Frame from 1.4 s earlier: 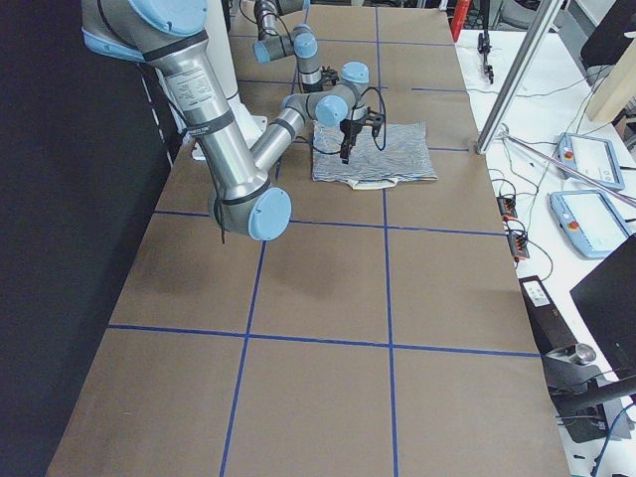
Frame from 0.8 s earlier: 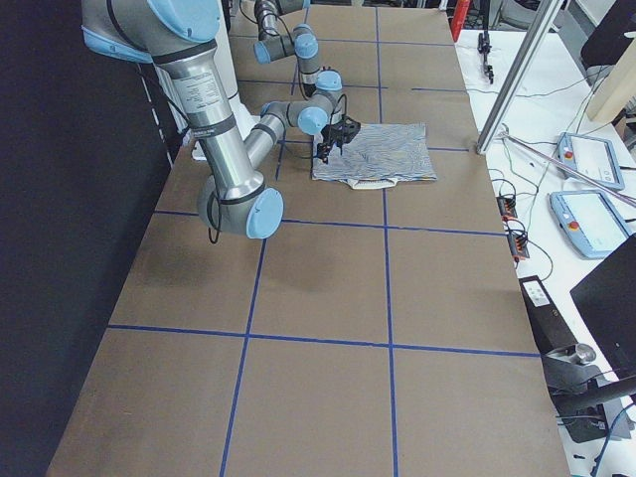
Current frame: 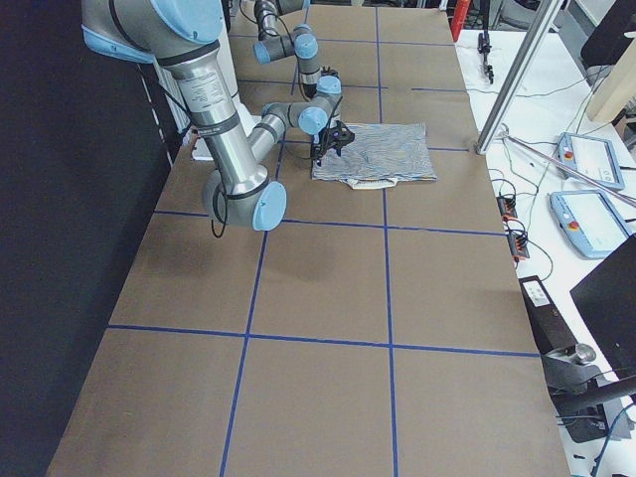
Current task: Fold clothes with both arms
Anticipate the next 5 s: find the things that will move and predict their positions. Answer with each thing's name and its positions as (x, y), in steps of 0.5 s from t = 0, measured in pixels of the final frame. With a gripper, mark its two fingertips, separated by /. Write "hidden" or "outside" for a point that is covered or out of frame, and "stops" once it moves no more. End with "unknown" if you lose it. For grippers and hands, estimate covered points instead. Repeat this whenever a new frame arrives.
robot's right gripper: (337, 156)/(319, 166) (332, 159)/(314, 167) (332, 162)/(314, 170) (331, 160)/(316, 166) (325, 164)/(322, 165) (330, 161)/(317, 166) (331, 161)/(313, 168) (330, 163)/(313, 169) (329, 162)/(313, 168) (329, 162)/(315, 167) (324, 164)/(322, 165)

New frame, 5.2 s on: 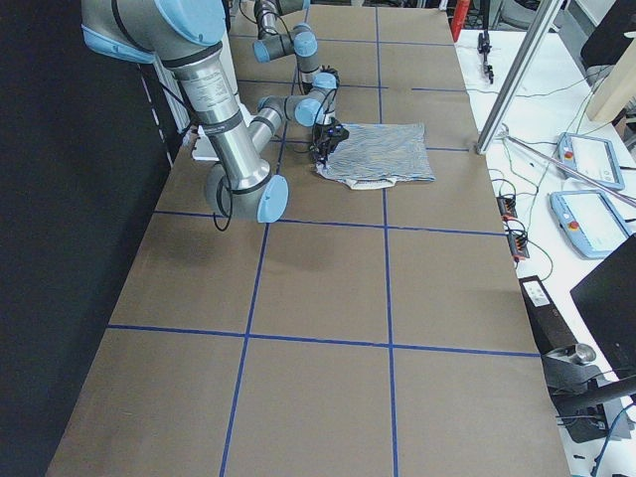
striped shirt: (375, 154) (365, 151) (355, 148) (355, 147) (358, 148) (364, 148) (372, 149) (380, 150) stops
robot's left gripper: (319, 119)/(319, 120) (318, 119)/(318, 119) (303, 112)/(303, 113) (297, 106)/(297, 106) (315, 105)/(315, 106) (332, 104)/(332, 104) (375, 103)/(375, 104) (391, 93)/(396, 100) (382, 98)/(390, 107) (370, 121)/(377, 131) (369, 131)/(376, 142)
robot's right gripper: (324, 163)/(323, 164) (325, 157)/(324, 157) (310, 151)/(309, 151) (306, 145)/(305, 145) (325, 146)/(324, 147) (342, 145)/(342, 146) (388, 146)/(387, 147) (418, 148)/(410, 160) (431, 144)/(422, 162) (437, 146)/(430, 164) (437, 147)/(431, 165)

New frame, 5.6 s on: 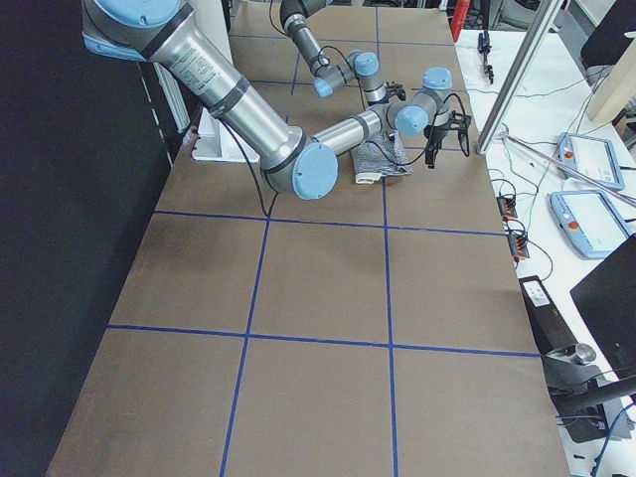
robot's left gripper: (383, 131)/(389, 142) (407, 120)/(413, 129) (425, 104)/(430, 113) (417, 67)/(419, 76) (410, 20)/(407, 31) outside/(388, 1) outside/(370, 1) outside stops
robot's right gripper: (437, 149)/(431, 167) (437, 149)/(431, 168) (439, 144)/(434, 164) (439, 173)/(439, 196) (416, 240)/(425, 267) (380, 291)/(384, 326) (354, 318)/(355, 355) (359, 307)/(359, 342) (363, 297)/(364, 330) stops

